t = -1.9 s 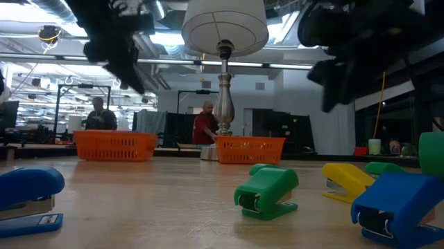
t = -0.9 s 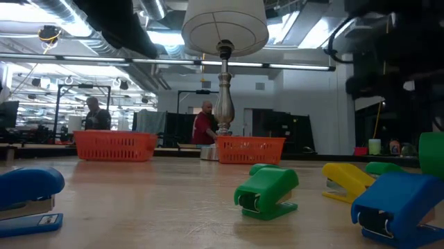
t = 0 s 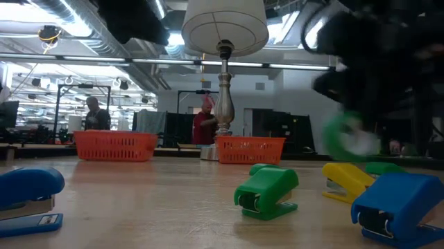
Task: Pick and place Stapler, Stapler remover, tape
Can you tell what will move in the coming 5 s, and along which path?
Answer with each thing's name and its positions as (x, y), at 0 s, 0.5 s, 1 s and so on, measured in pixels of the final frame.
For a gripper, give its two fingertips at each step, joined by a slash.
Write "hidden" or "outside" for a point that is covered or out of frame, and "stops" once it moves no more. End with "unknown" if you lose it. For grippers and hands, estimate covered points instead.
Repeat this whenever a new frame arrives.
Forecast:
green tape roll: (350, 138) (243, 66) (228, 59) (205, 67) (182, 76) (160, 84) (150, 103) (144, 118) (148, 117) stops
robot's left gripper: (169, 43)/(169, 39) (178, 57)/(180, 55) (202, 53)/(205, 45) (217, 65)/(220, 56) (202, 62)/(205, 57) (156, 83)/(162, 81) (140, 109)/(147, 110) (139, 119)/(147, 120) (139, 122)/(146, 123) (146, 112)/(154, 113) (144, 114)/(153, 113)
robot's right gripper: (364, 125)/(351, 127) (246, 52)/(244, 58) (236, 52)/(235, 56) (228, 54)/(228, 58) (229, 58)/(230, 65) (230, 65)/(239, 77) (232, 69)/(241, 81) (232, 70)/(242, 83) stops

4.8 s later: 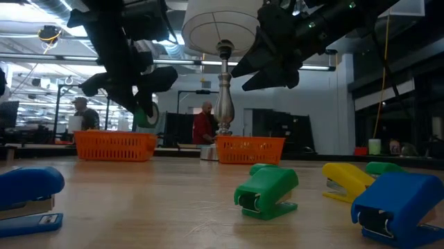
green tape roll: (146, 115) (147, 115) (147, 115) (143, 125) (142, 131) (141, 138) hidden hidden hidden hidden hidden
robot's left gripper: (142, 116)/(150, 116) (145, 114)/(154, 113) (142, 114)/(152, 113) (139, 126)/(149, 125) (137, 128)/(148, 128) (136, 132)/(147, 132) (147, 118)/(160, 120) (174, 96)/(183, 98) (180, 88)/(179, 87) stops
robot's right gripper: (233, 71)/(244, 85) (233, 71)/(244, 85) (233, 71)/(244, 85) (233, 71)/(244, 85) (233, 71)/(244, 85) (233, 71)/(244, 85) (233, 71)/(244, 85) (236, 76)/(246, 88) (264, 91)/(259, 105) (408, 93)/(374, 121) outside

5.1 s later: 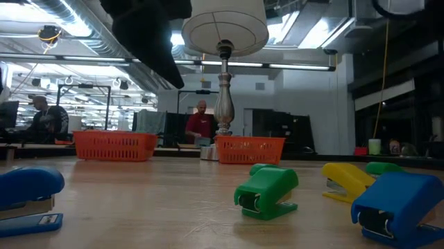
orange plastic basket: hidden hidden (415, 153) (368, 153) stops
robot's left gripper: (181, 87)/(181, 87) (183, 85)/(182, 88) (182, 85)/(183, 87) (182, 85)/(183, 87) (182, 85)/(184, 86) (152, 79)/(144, 78) (110, 49)/(90, 34) (100, 58)/(77, 47) (106, 61)/(88, 52) (115, 57)/(101, 50) (118, 65)/(106, 54)
robot's right gripper: outside outside (357, 138)/(357, 138) (308, 94)/(306, 95) (371, 37)/(366, 41) (408, 51)/(385, 66) (382, 29)/(359, 47) (357, 12)/(337, 33) (368, 10)/(346, 32) (382, 5)/(356, 28) outside/(394, 17)

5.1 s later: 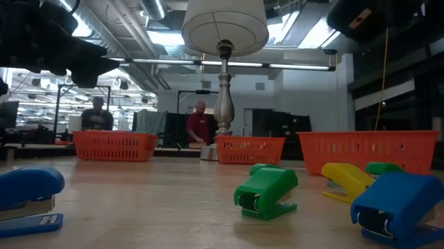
blue mini stapler: hidden hidden hidden hidden hidden hidden hidden (443, 161) (424, 116) (365, 95) hidden
robot's right gripper: outside/(401, 14) outside outside outside/(435, 138) outside/(434, 149) outside/(435, 156) outside/(438, 167) outside outside/(442, 96) (355, 75)/(353, 77) (339, 113)/(340, 113)

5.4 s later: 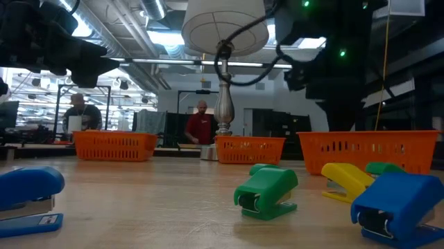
green mini stapler: (386, 175) (386, 175) (386, 175) (386, 175) (386, 175) (386, 175) (386, 175) (388, 175) (388, 161) (367, 104) (334, 111)
robot's right gripper: (337, 141)/(339, 139) (333, 146)/(335, 144) (334, 147)/(336, 143) (331, 102)/(329, 105) (408, 65)/(376, 76) (409, 94)/(373, 102) (401, 136)/(365, 138) (390, 174)/(359, 169) (391, 163)/(377, 162) (366, 90)/(357, 95) (317, 99)/(317, 102)

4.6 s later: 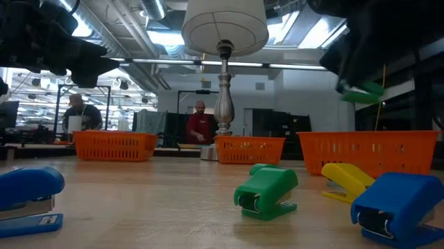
green mini stapler: (363, 92) (327, 116) hidden hidden hidden hidden hidden hidden hidden hidden hidden
robot's right gripper: (352, 78)/(345, 84) (316, 107)/(317, 109) (317, 131)/(319, 132) (318, 152)/(321, 152) (324, 152)/(328, 153) (278, 99)/(284, 105) (227, 17)/(231, 33) (169, 55)/(175, 65) (172, 63)/(174, 74) (191, 48)/(193, 75) (255, 118)/(245, 120)

